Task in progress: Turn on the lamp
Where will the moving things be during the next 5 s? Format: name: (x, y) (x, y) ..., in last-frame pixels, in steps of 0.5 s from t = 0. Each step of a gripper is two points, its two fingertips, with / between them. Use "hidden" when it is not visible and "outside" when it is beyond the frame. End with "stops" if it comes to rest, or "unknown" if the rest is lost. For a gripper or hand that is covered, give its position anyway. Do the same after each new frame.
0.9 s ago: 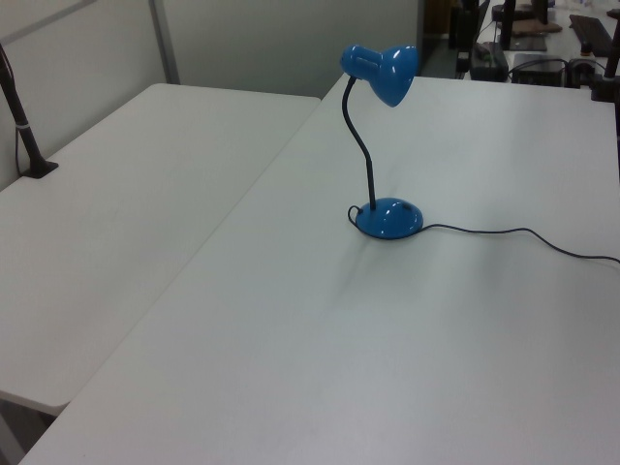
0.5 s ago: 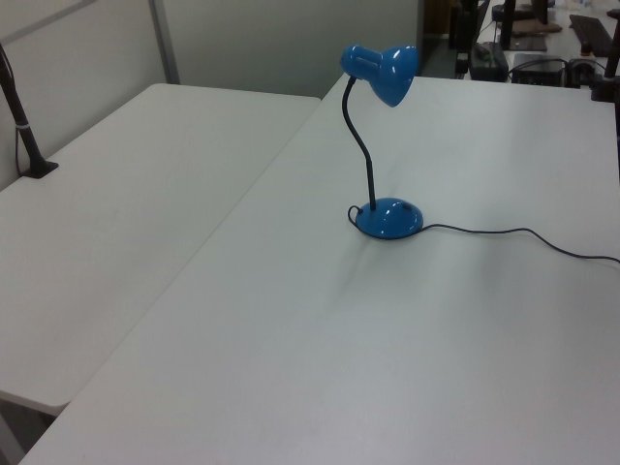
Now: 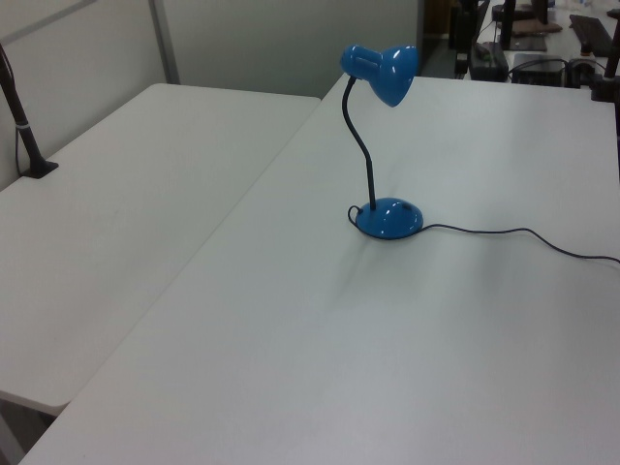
gripper: (465, 59)/(461, 73) (474, 63)/(485, 78) (477, 113)/(482, 121) (448, 160)/(448, 161) (422, 177)/(422, 177) (410, 196)/(410, 196) (407, 202)/(407, 203) (405, 205)/(405, 206) (405, 206)/(405, 206) (455, 187)/(455, 187) (499, 114)/(500, 121)

